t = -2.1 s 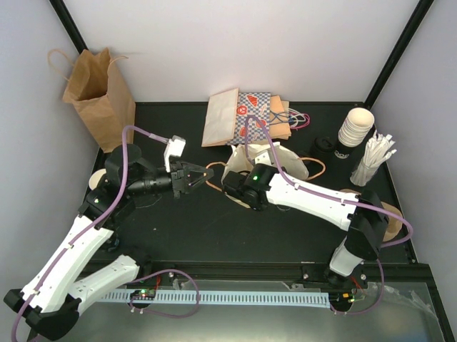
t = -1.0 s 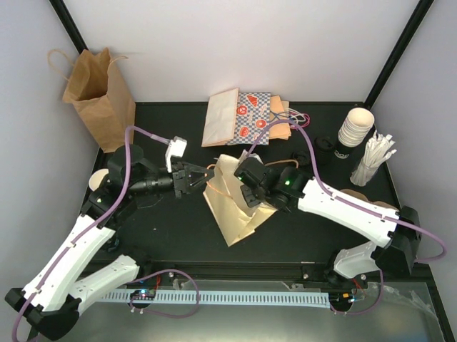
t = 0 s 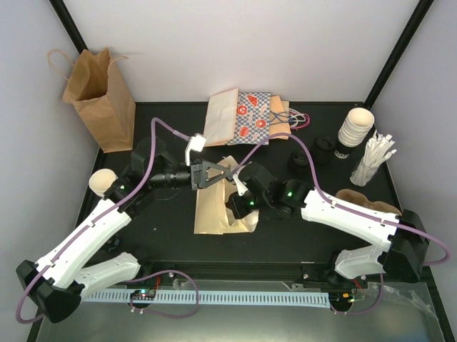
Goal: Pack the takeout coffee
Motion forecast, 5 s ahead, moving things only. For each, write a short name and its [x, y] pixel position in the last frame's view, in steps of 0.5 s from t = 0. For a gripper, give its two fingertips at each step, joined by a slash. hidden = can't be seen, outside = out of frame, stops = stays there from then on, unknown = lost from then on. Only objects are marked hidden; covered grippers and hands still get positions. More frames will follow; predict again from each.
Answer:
cream paper bag with orange handles: [226, 199] [224, 196] [225, 192] [235, 188] [225, 195] [219, 198] [218, 199] [223, 195] [236, 192] [247, 189] [247, 191]
robot's left gripper: [229, 172]/[229, 172] [231, 169]/[231, 169] [228, 171]/[228, 171] [228, 188]/[228, 188] [233, 164]/[233, 164] [233, 153]/[233, 153] [236, 151]/[236, 151] [228, 155]/[228, 155] [222, 162]/[222, 162] [222, 170]/[222, 170] [204, 178]/[212, 185]
robot's right gripper: [226, 204]/[226, 204] [224, 202]/[224, 202] [222, 205]/[222, 205] [222, 194]/[222, 194] [219, 201]/[219, 201] [214, 206]/[214, 206] [212, 211]/[212, 211] [228, 205]/[228, 205] [251, 196]/[251, 196] [261, 195]/[261, 195] [264, 198]/[264, 198]

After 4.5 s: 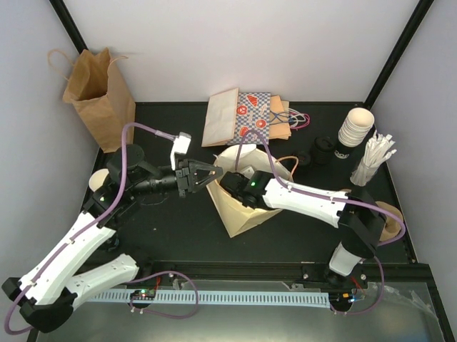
cream paper bag with orange handles: [248, 189] [247, 191] [245, 193] [247, 195] [249, 197] [250, 201] [250, 202] [249, 202] [249, 202] [249, 202] [246, 199]
robot's left gripper: [221, 170]/[222, 171] [203, 179]/[211, 187] [184, 199]/[200, 205] [170, 181]/[187, 189] [175, 179]/[193, 187] [180, 183]/[198, 190] [190, 189]/[205, 193] [195, 194]/[208, 194] [199, 194]/[208, 193] [206, 187]/[209, 186] [203, 170]/[203, 170]
robot's right gripper: [261, 195]/[261, 195] [264, 198]/[264, 198] [263, 200]/[263, 200] [248, 214]/[270, 198] [248, 209]/[265, 197] [243, 192]/[259, 182] [239, 175]/[257, 164] [231, 162]/[252, 150] [236, 151]/[259, 136] [252, 167]/[276, 155] [269, 171]/[294, 162]

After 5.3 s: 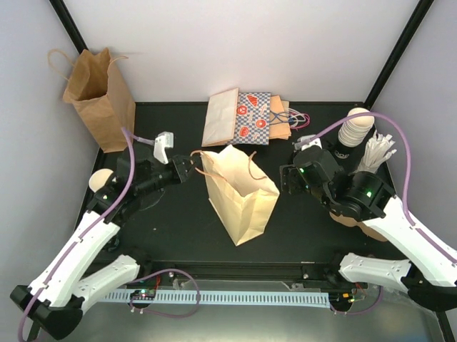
cream paper bag with orange handles: [240, 194] [227, 181] [226, 181] [225, 181] [225, 181] [225, 181] [225, 181] [225, 181] [215, 173] [211, 170] [210, 169]
robot's left gripper: [197, 160]/[197, 159] [190, 143]/[190, 143] [173, 150]/[192, 148] [156, 176]/[177, 177] [172, 217]/[189, 214] [180, 219]/[195, 215] [184, 220]/[199, 217] [190, 224]/[206, 221] [194, 224]/[212, 222] [191, 222]/[210, 219] [184, 211]/[203, 208]
robot's right gripper: [280, 169]/[306, 164] [281, 176]/[306, 173] [277, 180]/[301, 176] [270, 206]/[291, 202] [262, 217]/[280, 214] [268, 215]/[271, 215] [258, 220]/[258, 220] [247, 224]/[247, 224] [237, 217]/[237, 217] [237, 208]/[237, 208] [259, 198]/[271, 198]

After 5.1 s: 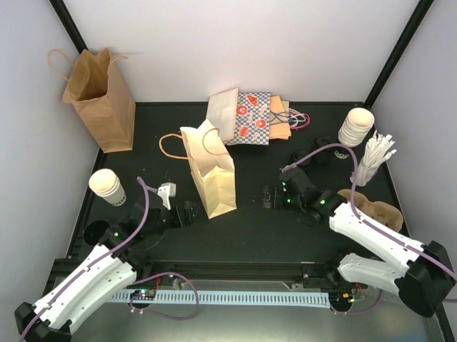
robot's left gripper: [182, 209]/[202, 206] [177, 202]/[199, 202] [176, 197]/[199, 199] stops
robot's right gripper: [262, 194]/[287, 195] [282, 180]/[311, 184] [331, 178]/[357, 194] [332, 188]/[350, 198] [332, 191]/[344, 198] [333, 193]/[342, 197] [334, 193]/[341, 197] [334, 193]/[341, 197] [335, 197]/[345, 202] [338, 195]/[344, 198] [339, 194]/[344, 196]

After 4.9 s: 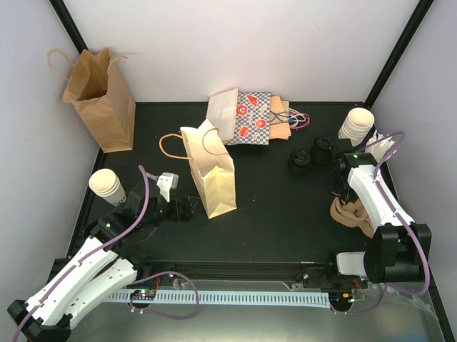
brown pulp cup carrier stack: [366, 215] [366, 215] [366, 215] [363, 215] [361, 214] [356, 212] [356, 212] [356, 212] [356, 212] [354, 211] [339, 203]
robot's left gripper: [177, 197]/[200, 201] [177, 197]/[200, 201] [177, 197]/[200, 201] [177, 197]/[200, 201] [178, 197]/[201, 201] [178, 197]/[201, 201] [178, 197]/[201, 202] [180, 198]/[202, 203] [184, 201]/[206, 207] stops
robot's right gripper: [339, 194]/[345, 196] [338, 194]/[344, 196] [339, 194]/[343, 195] [341, 190]/[345, 191] [339, 189]/[343, 191] [338, 186]/[342, 187] [332, 184]/[348, 190] [347, 192]/[367, 207] [348, 191]/[368, 207] [348, 195]/[368, 210] [329, 191]/[347, 203]

